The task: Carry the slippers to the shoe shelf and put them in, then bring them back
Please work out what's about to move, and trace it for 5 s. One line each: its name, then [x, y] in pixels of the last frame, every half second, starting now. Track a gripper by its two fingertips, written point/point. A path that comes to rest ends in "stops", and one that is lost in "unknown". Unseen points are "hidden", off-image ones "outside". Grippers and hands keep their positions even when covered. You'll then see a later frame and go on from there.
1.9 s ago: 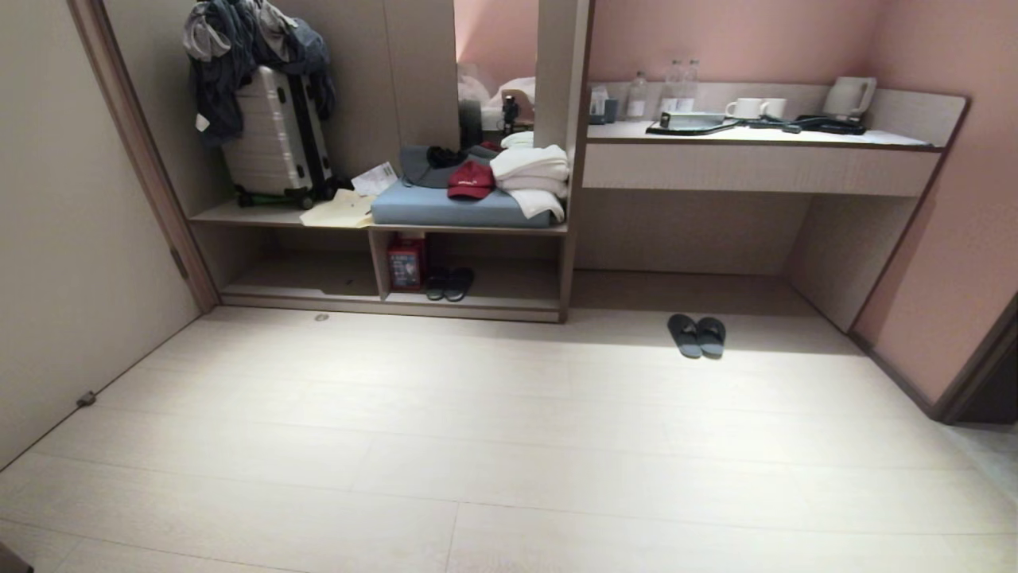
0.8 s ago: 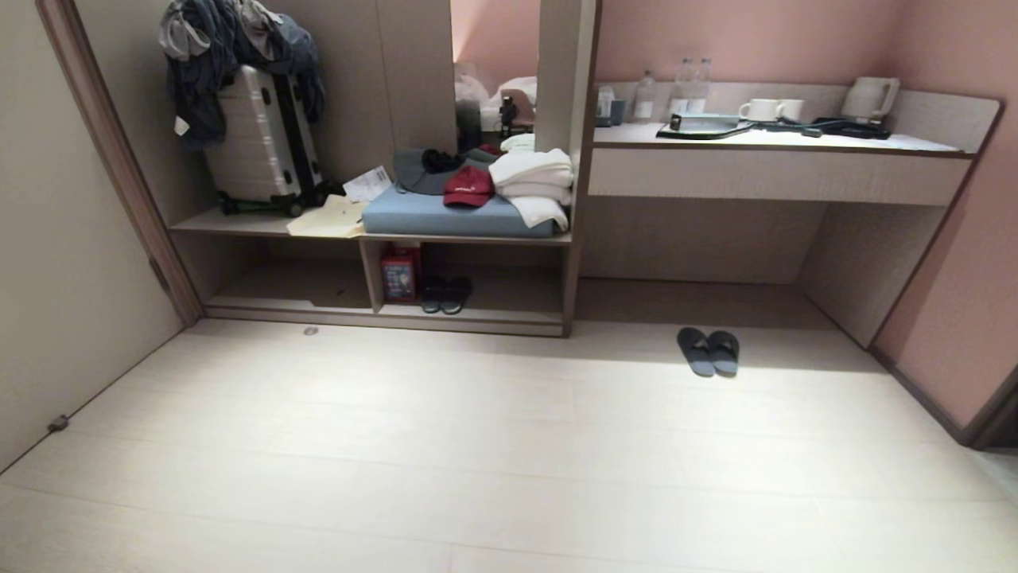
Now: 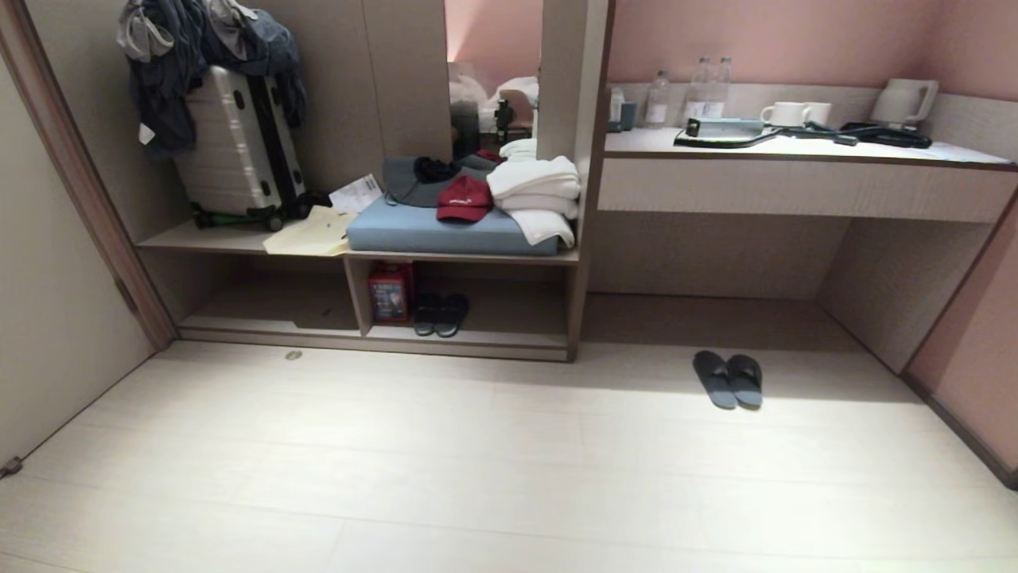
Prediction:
pair of dark gray slippers: [728, 379] [744, 398] [761, 423] [780, 450] [802, 480] [826, 515] [845, 544] [832, 548] [814, 548] [779, 552] [741, 555]

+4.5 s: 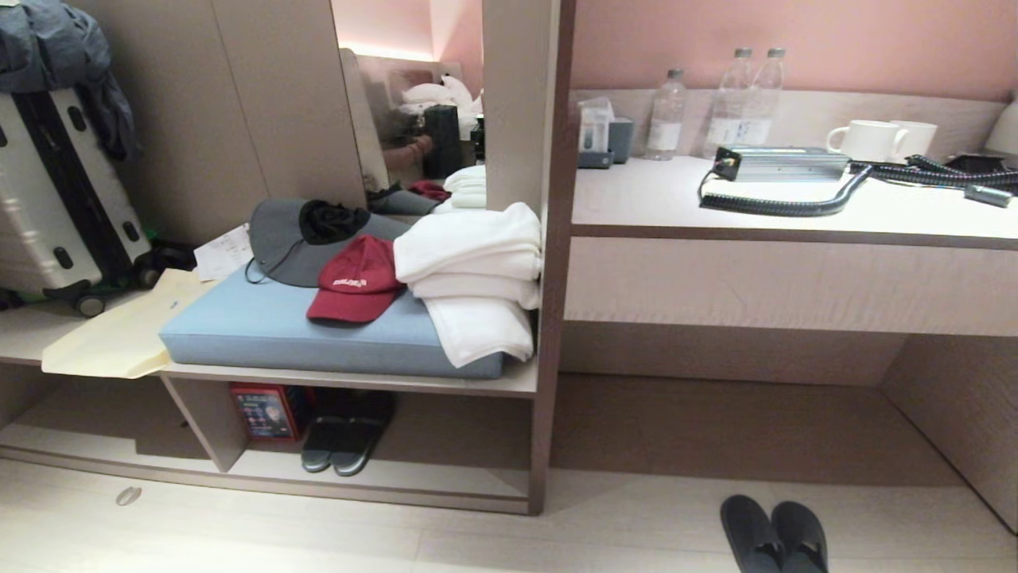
pair of dark gray slippers: [776, 552] [738, 555] [700, 558] [681, 559] [678, 559] [678, 559] [678, 559] [673, 555] [667, 552] [639, 540] [622, 524]

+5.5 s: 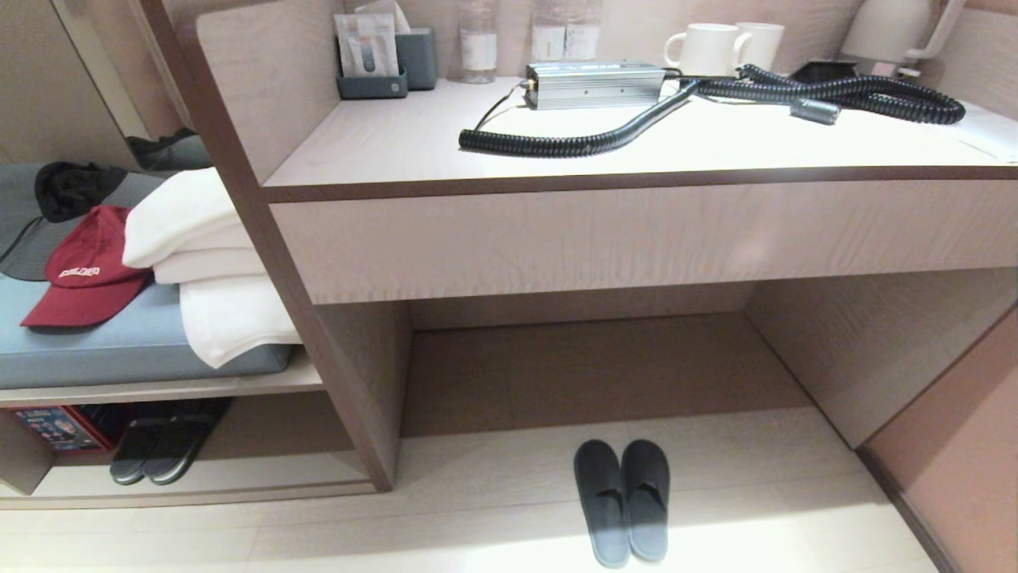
pair of dark gray slippers: [622, 500] [625, 477] [629, 455] [633, 433] [639, 412] [647, 391] [656, 362] [667, 329] [684, 304] [705, 282] [733, 256]

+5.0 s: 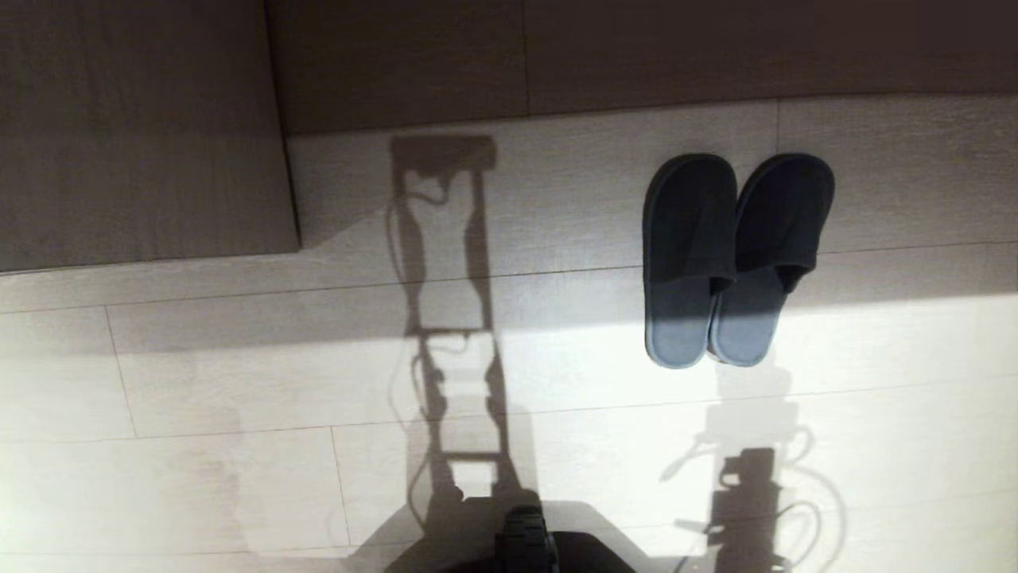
pair of dark gray slippers: [733, 256] [744, 249] [744, 248] [744, 247] [744, 247] [744, 247] [744, 247] [744, 247] [751, 236] [780, 227] [813, 218]
robot's right gripper: outside outside outside [815, 393]/[817, 393] [744, 352]/[792, 342] [723, 290]/[794, 282] [714, 263]/[793, 257] [706, 247]/[788, 240] [716, 227]/[765, 224] [731, 226]/[735, 226] [785, 202]/[789, 202]

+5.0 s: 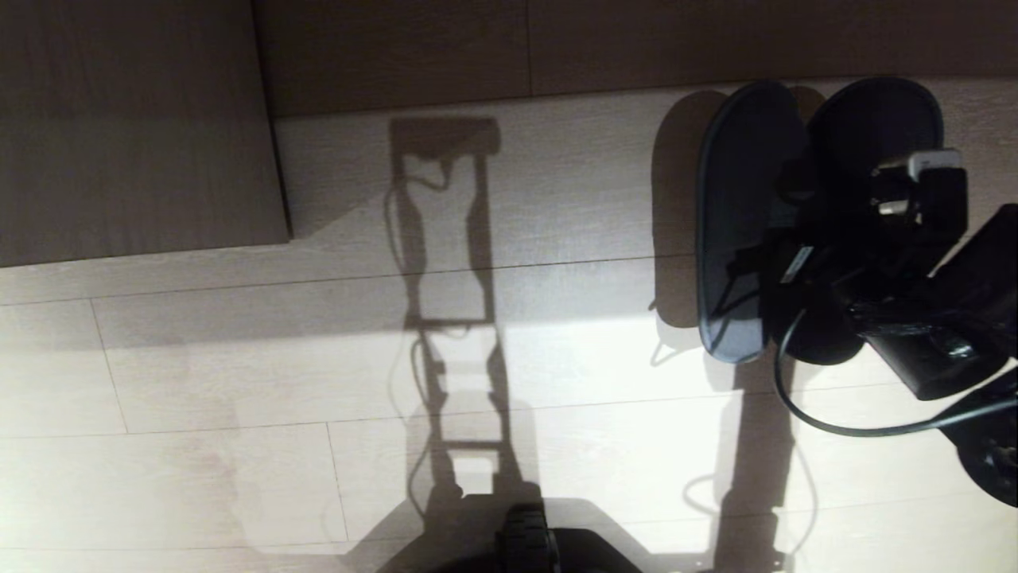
pair of dark gray slippers: [813, 218] [960, 308] hidden hidden [1010, 565] stops
robot's right gripper: [785, 202]/[789, 202] [920, 261]/[925, 260] outside outside outside stops

